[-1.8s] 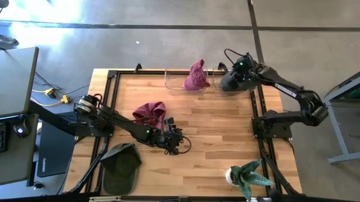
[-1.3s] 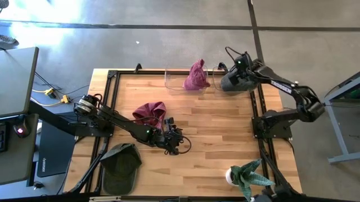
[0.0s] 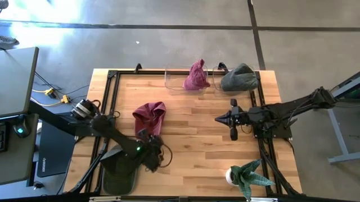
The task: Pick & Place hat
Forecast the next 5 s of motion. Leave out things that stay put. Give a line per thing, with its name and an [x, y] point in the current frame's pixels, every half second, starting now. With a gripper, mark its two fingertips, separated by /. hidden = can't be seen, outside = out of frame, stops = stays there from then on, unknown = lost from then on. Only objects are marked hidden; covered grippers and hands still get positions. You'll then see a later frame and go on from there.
maroon cap: [150, 118] [166, 117] [187, 140] [186, 141] [184, 140] [185, 139] [188, 139] [188, 139] [188, 138] [187, 139] [192, 141]
robot's left gripper: [157, 137]/[161, 145] [159, 129]/[161, 133] [170, 138]/[170, 139] [161, 120]/[160, 126] [166, 133]/[166, 139] [167, 137]/[167, 142] [171, 133]/[170, 138] [183, 149]/[181, 154] [173, 139]/[172, 144] [176, 142]/[175, 147] [176, 142]/[176, 147]
robot's right gripper: [215, 120]/[215, 120] [215, 121]/[215, 121] [215, 122]/[215, 122] [211, 131]/[211, 131] [194, 146]/[194, 141] [194, 143]/[193, 137] [197, 151]/[195, 145] [204, 147]/[203, 140] [193, 150]/[192, 143] [197, 144]/[197, 137] [202, 146]/[201, 145]

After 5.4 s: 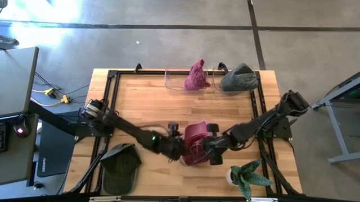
robot's left gripper: [182, 134]/[182, 139] [199, 139]/[197, 144] [185, 139]/[184, 144] [185, 141]/[184, 146] [188, 136]/[187, 141] [172, 120]/[172, 121] [182, 131]/[182, 131] [183, 137]/[183, 137] [178, 136]/[178, 136] [182, 141]/[182, 141] [189, 149]/[189, 149]
robot's right gripper: [205, 146]/[205, 146] [210, 155]/[210, 154] [212, 144]/[212, 144] [209, 136]/[209, 135] [204, 134]/[204, 133] [204, 135]/[205, 135] [202, 136]/[202, 135] [207, 131]/[207, 130] [207, 132]/[209, 125] [207, 135]/[208, 127] [213, 154]/[209, 146]

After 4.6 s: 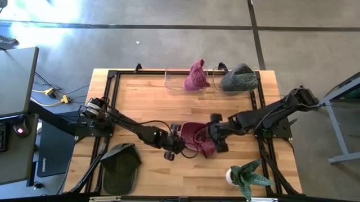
maroon cap: [199, 139] [199, 138] [200, 138] [199, 132] [195, 131] [190, 136] [189, 137] [188, 135] [187, 141] stops
robot's left gripper: [182, 141]/[182, 141] [191, 150]/[190, 151] [191, 143]/[188, 149] [190, 140]/[189, 141] [188, 137]/[188, 137] [181, 142]/[181, 142] [178, 144]/[178, 144] [179, 142]/[179, 142] [176, 147]/[176, 147] [175, 147]/[175, 147] [178, 146]/[178, 146]
robot's right gripper: [210, 140]/[209, 132] [213, 157]/[209, 147] [213, 160]/[209, 149] [214, 156]/[212, 145] [208, 145]/[208, 135] [202, 156]/[201, 155] [205, 158]/[202, 151] [197, 155]/[195, 148] [200, 166]/[199, 164] [204, 164]/[200, 155] [195, 149]/[195, 147]

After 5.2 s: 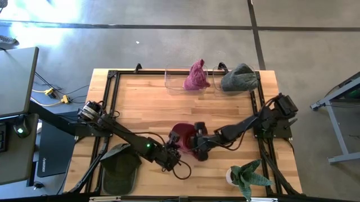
maroon cap: [188, 140] [190, 143] [191, 144] [191, 144] [190, 144] [190, 144] [191, 144] [188, 138] [187, 134] stops
robot's left gripper: [180, 147]/[180, 147] [181, 150]/[180, 150] [180, 151]/[180, 151] [181, 150]/[181, 150] [179, 150]/[179, 150] [180, 150]/[180, 150] [179, 150]/[179, 150] [178, 146]/[178, 146] [176, 141]/[176, 141] [175, 141]/[175, 141] [173, 131]/[172, 137]
robot's right gripper: [189, 142]/[189, 142] [192, 134]/[192, 133] [200, 148]/[199, 144] [195, 132]/[195, 131] [196, 133]/[196, 133] [194, 138]/[194, 136] [206, 153]/[204, 145] [208, 154]/[204, 146] [203, 146]/[201, 138] [200, 148]/[200, 147] [197, 142]/[197, 142]

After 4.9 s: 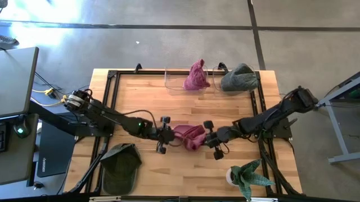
maroon cap: [189, 136] [180, 117] [181, 77] [190, 75] [193, 74] stops
robot's left gripper: [175, 135]/[175, 139] [157, 111]/[158, 118] [150, 101]/[153, 108] [153, 102]/[156, 109] [154, 102]/[157, 109] [154, 103]/[158, 109] [155, 103]/[158, 109] [155, 103]/[158, 110] [156, 104]/[159, 110] [163, 127]/[164, 135] [149, 159]/[149, 167]
robot's right gripper: [199, 145]/[198, 145] [189, 118]/[189, 117] [189, 77]/[189, 77] [187, 65]/[187, 65] [193, 63]/[194, 63] [199, 59]/[203, 56] [183, 72]/[184, 70] [195, 77]/[195, 77] [197, 74]/[197, 74] [198, 122]/[198, 122] [198, 128]/[198, 128]

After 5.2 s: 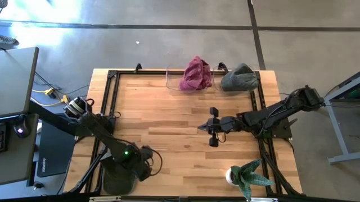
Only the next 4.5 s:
dark green cap: [120, 168] [137, 156] [153, 144] [167, 138] [178, 141] [184, 144] [186, 145] [186, 146] [188, 148] [191, 155]
robot's left gripper: [142, 160]/[145, 167] [133, 158]/[140, 166] [144, 154]/[144, 155] [179, 159]/[178, 160] [167, 144]/[166, 151] [166, 151]/[165, 156] [164, 128]/[165, 131] [179, 148]/[178, 153] [193, 152]/[191, 156] [192, 156]/[190, 159]
robot's right gripper: [198, 128]/[198, 128] [198, 128]/[198, 128] [198, 128]/[198, 128] [209, 125]/[209, 125] [204, 135]/[204, 134] [195, 136]/[195, 132] [200, 155]/[199, 151] [202, 168]/[197, 160] [201, 169]/[201, 169] [202, 173]/[201, 172]

